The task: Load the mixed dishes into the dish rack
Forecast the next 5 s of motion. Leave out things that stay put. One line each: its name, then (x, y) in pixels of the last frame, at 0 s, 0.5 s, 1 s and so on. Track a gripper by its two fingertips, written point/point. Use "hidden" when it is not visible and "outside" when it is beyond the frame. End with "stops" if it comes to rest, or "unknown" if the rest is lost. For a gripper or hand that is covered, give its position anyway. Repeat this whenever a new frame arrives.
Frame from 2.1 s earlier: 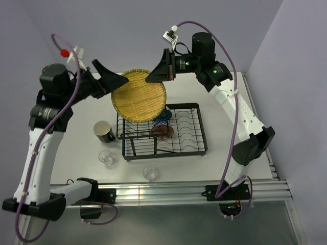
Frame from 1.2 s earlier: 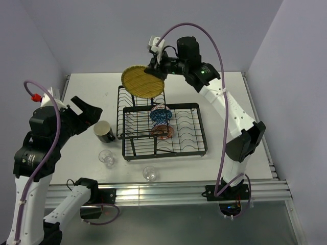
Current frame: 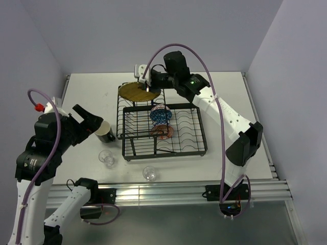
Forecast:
black mug: (104, 132) (104, 132) (104, 132) (104, 132) (104, 132) (104, 127) (93, 110) (95, 78) (112, 64) (129, 74) (139, 69)
robot's left gripper: (86, 130)/(101, 118) (96, 143)/(110, 131) (90, 144)/(100, 129) (90, 141)/(97, 130) (95, 139)/(101, 130) (98, 135)/(99, 134) (88, 121)/(89, 120) (90, 85)/(90, 83) (112, 67)/(112, 66) (130, 75)/(129, 74) (138, 70)/(138, 70)
robot's right gripper: (138, 88)/(138, 82) (141, 90)/(147, 71) (153, 84)/(167, 68) (168, 93)/(183, 84) (178, 102)/(195, 95) (181, 102)/(198, 96) (177, 101)/(195, 95) (175, 95)/(192, 91) (162, 89)/(169, 92) (154, 77)/(152, 85) (136, 77)/(136, 84)

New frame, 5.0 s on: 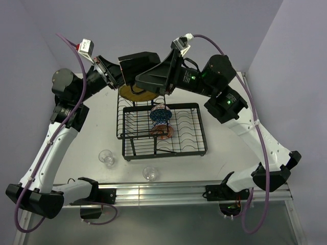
black mug: (139, 69) (141, 66) (139, 67) (139, 71) (139, 69) (152, 68) (186, 71) (193, 98) (189, 106) (185, 110) (183, 111)
robot's left gripper: (138, 70)/(138, 70) (137, 66)/(137, 66) (137, 68)/(137, 67) (137, 71)/(137, 71) (137, 72)/(137, 71) (136, 79)/(137, 74) (104, 77)/(115, 72) (88, 96)/(103, 86) (89, 110)/(103, 97) (91, 127)/(104, 113) (90, 134)/(103, 119)
robot's right gripper: (136, 77)/(136, 83) (145, 81)/(146, 85) (149, 84)/(151, 89) (137, 82)/(137, 86) (130, 86)/(130, 87) (140, 82)/(141, 83) (189, 79)/(190, 80) (194, 110)/(196, 110) (191, 116)/(193, 116) (185, 120)/(187, 120) (183, 121)/(185, 121)

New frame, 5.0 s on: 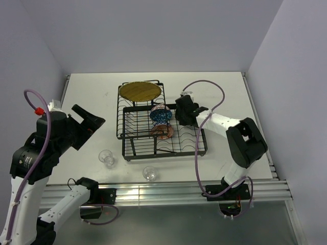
clear drinking glass: (150, 173) (150, 173) (150, 173) (150, 173) (150, 173) (150, 173) (158, 178) (165, 151) (163, 117) (145, 118) (136, 109)
robot's left gripper: (90, 134)/(103, 120) (93, 135)/(107, 121) (96, 139)/(110, 125) (95, 139)/(107, 123) (98, 139)/(108, 122) (98, 140)/(108, 124) (98, 138)/(107, 122) (104, 116)/(112, 103) (130, 102)/(130, 94) (132, 103)/(129, 97) (134, 105)/(129, 99)
robot's right gripper: (182, 122)/(186, 121) (178, 124)/(192, 123) (170, 132)/(182, 132) (162, 164)/(171, 162) (153, 167)/(162, 166) (152, 171)/(156, 170) (162, 176)/(162, 176) (175, 155)/(175, 155) (171, 116)/(171, 116) (152, 115)/(152, 115) (143, 107)/(143, 107)

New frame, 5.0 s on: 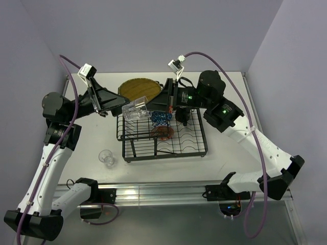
clear drinking glass: (136, 109) (134, 103) (133, 101) (133, 100) (133, 101) (134, 99) (136, 101) (144, 109) (144, 121) stops
robot's left gripper: (134, 105)/(129, 99) (133, 107)/(128, 103) (133, 105)/(129, 103) (133, 105)/(129, 102) (134, 104)/(128, 100) (132, 98)/(130, 95) (131, 103)/(137, 99) (137, 110)/(147, 108) (137, 122)/(148, 121) (136, 125)/(148, 125) (133, 125)/(153, 124)
robot's right gripper: (143, 107)/(143, 107) (139, 101)/(139, 101) (138, 100)/(138, 100) (139, 100)/(139, 100) (139, 101)/(139, 101) (138, 101)/(145, 102) (177, 96)/(194, 101) (193, 101)/(210, 106) (197, 106)/(214, 111) (198, 108)/(215, 113) (196, 109)/(213, 114)

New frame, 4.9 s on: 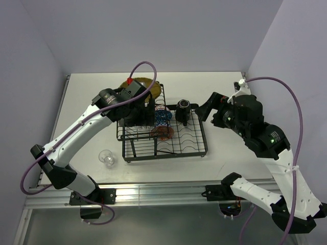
clear drinking glass: (106, 158) (106, 158) (106, 158) (106, 158) (107, 156) (108, 155) (100, 105) (115, 86) (120, 83) stops
robot's left gripper: (132, 125)/(153, 125) (97, 115)/(117, 106) (90, 149)/(105, 135) (95, 161)/(105, 148) (97, 164)/(106, 153) (105, 160)/(105, 160) (80, 98)/(80, 98) (121, 91)/(121, 91) (120, 87)/(120, 87) (123, 89)/(122, 88) (125, 92)/(122, 88)
robot's right gripper: (196, 109)/(213, 114) (195, 109)/(212, 114) (194, 111)/(211, 115) (195, 116)/(211, 118) (194, 117)/(211, 120) (195, 117)/(211, 120) (174, 107)/(187, 109) (159, 83)/(159, 91) (138, 81)/(139, 90) (128, 78)/(128, 85) (120, 80)/(122, 85)

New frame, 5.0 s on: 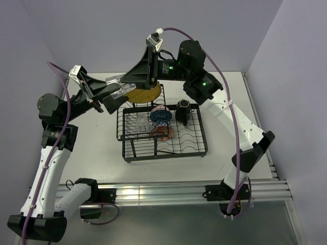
clear drinking glass: (121, 85) (148, 101) (196, 111) (191, 134) (189, 137) (188, 137) (188, 137) (188, 137) (188, 137) (190, 134) (193, 129)
robot's left gripper: (127, 97)/(120, 86) (107, 103)/(113, 89) (105, 114)/(114, 101) (101, 117)/(112, 104) (100, 118)/(112, 105) (105, 115)/(115, 102) (109, 114)/(117, 102) (109, 116)/(117, 104) stops
robot's right gripper: (121, 80)/(123, 84) (144, 97)/(155, 97) (195, 109)/(207, 110) (186, 133)/(197, 132) (184, 135)/(194, 134) (182, 130)/(199, 130) (179, 129)/(196, 128) (180, 132)/(195, 129) (183, 132)/(192, 130) (188, 129)/(197, 128) (191, 125)/(201, 124)

